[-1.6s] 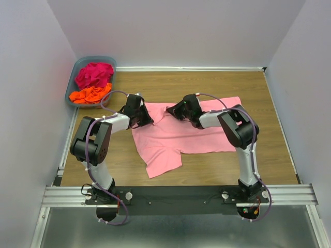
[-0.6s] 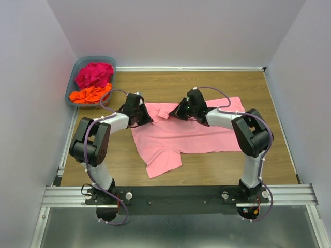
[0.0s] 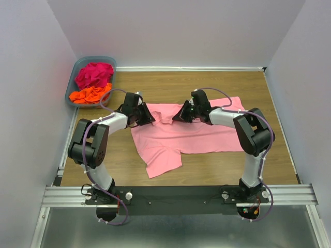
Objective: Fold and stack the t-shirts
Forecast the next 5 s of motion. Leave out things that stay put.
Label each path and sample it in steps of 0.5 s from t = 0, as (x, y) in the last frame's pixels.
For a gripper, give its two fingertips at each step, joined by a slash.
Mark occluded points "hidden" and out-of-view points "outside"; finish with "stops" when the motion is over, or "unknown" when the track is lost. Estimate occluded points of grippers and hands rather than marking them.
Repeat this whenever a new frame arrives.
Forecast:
robot's left gripper: (152, 121)/(155, 120) (153, 122)/(153, 122) (151, 128)/(151, 128) (153, 131)/(153, 131) (154, 131)/(154, 131) (154, 131)/(154, 131) (154, 131)/(154, 131) (154, 131)/(154, 131) (153, 133)/(153, 133) (153, 134)/(153, 134) (151, 138)/(153, 137)
robot's right gripper: (173, 118)/(173, 118) (174, 119)/(174, 119) (179, 118)/(179, 118) (175, 119)/(181, 122) (176, 126)/(182, 129) (176, 126)/(179, 128) (176, 125)/(179, 126) (176, 126)/(178, 127) (178, 126)/(178, 126) (178, 123)/(178, 123) (180, 128)/(182, 128)

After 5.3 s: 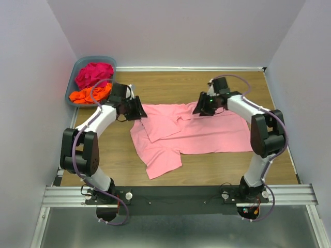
light pink t-shirt: (188, 133) (188, 132) (191, 128) (194, 122) stops
robot's left gripper: (141, 118)/(148, 115) (144, 107)/(144, 107) (140, 99)/(141, 99) (135, 94)/(145, 89) (136, 127)/(148, 124) (135, 139)/(146, 137) (137, 136)/(146, 134) (142, 135)/(143, 135) (143, 135)/(143, 135) (143, 134)/(143, 134) (140, 135)/(140, 135)
robot's right gripper: (193, 113)/(200, 115) (225, 101)/(230, 103) (236, 99)/(240, 102) (237, 94)/(245, 101) (246, 118)/(259, 127) (248, 122)/(261, 131) (247, 124)/(260, 133) (246, 131)/(258, 139) (251, 142)/(260, 149) (253, 142)/(258, 146) (256, 142)/(256, 142)

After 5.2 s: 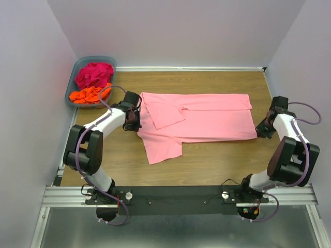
light pink t-shirt: (193, 122) (193, 118) (193, 115) stops
robot's left gripper: (138, 131)/(138, 131) (138, 117)/(138, 117) (137, 120)/(137, 120) (137, 121)/(137, 121) (136, 124)/(136, 124) (137, 119)/(137, 119) (138, 114)/(138, 114) (136, 115)/(139, 114) (128, 114)/(142, 111) (144, 138)/(154, 137) (149, 138)/(157, 137)
robot's right gripper: (259, 136)/(259, 136) (258, 128)/(258, 128) (255, 122)/(255, 122) (253, 121)/(253, 121) (251, 119)/(251, 119) (250, 120)/(250, 120) (251, 119)/(251, 119) (248, 119)/(251, 120) (223, 103)/(235, 108) (183, 126)/(189, 129) (178, 131)/(183, 133)

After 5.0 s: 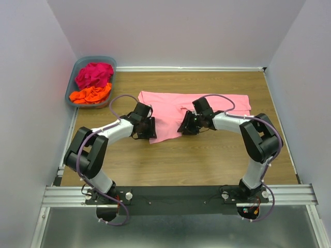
robot's left gripper: (149, 138)/(157, 137) (154, 139)/(154, 139) (154, 108)/(154, 108) (155, 98)/(155, 98) (155, 97)/(155, 97) (152, 96)/(154, 96) (141, 103)/(154, 100) (131, 121)/(143, 118) (134, 121)/(144, 118) (136, 119)/(141, 118) (135, 119)/(136, 118)
robot's right gripper: (178, 131)/(183, 133) (178, 134)/(178, 134) (175, 117)/(175, 117) (179, 102)/(179, 102) (180, 102)/(180, 102) (182, 98)/(184, 99) (191, 96)/(200, 101) (232, 110)/(243, 119) (247, 123)/(255, 133) (249, 123)/(256, 133) (252, 128)/(252, 128)

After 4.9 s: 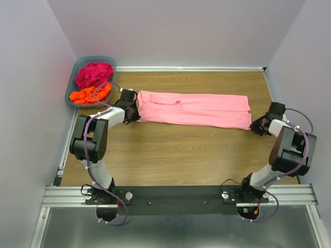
light pink t-shirt: (194, 110) (191, 113) (190, 114) (189, 114) (189, 117) (185, 135) (181, 138) (180, 138) (180, 136) (177, 132) (174, 130)
robot's left gripper: (136, 119)/(138, 118) (130, 119)/(131, 119) (121, 122)/(133, 118) (144, 106)/(149, 106) (148, 107)/(153, 107) (150, 94)/(156, 93) (147, 94)/(157, 92) (153, 101)/(162, 100) (158, 109)/(166, 109) (160, 98)/(170, 97) (140, 80)/(154, 76)
robot's right gripper: (251, 127)/(252, 129) (254, 132)/(254, 132) (249, 126)/(255, 133) (219, 110)/(226, 112) (217, 127)/(225, 130) (187, 168)/(198, 167) (169, 156)/(179, 152) (192, 160)/(203, 155) (193, 170)/(203, 166) (170, 167)/(180, 163) (179, 110)/(190, 109)

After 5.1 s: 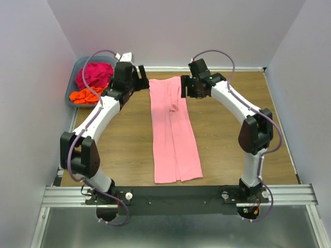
light pink t-shirt: (174, 130) (174, 130) (174, 131) (175, 131) (174, 130) (174, 130) (174, 129) (175, 120) stops
robot's left gripper: (134, 85)/(149, 81) (151, 133)/(155, 133) (158, 142)/(161, 142) (160, 143)/(162, 143) (152, 118)/(159, 117) (161, 109)/(166, 108) (164, 110)/(169, 109) (160, 102)/(171, 101) (151, 131)/(167, 131) (154, 165)/(166, 165) (155, 167)/(164, 167)
robot's right gripper: (181, 97)/(194, 96) (179, 84)/(185, 84) (175, 86)/(179, 86) (183, 81)/(187, 83) (191, 88)/(196, 89) (186, 113)/(190, 114) (183, 118)/(188, 118) (181, 109)/(187, 110) (194, 135)/(206, 135) (198, 160)/(210, 160) (199, 162)/(209, 162)

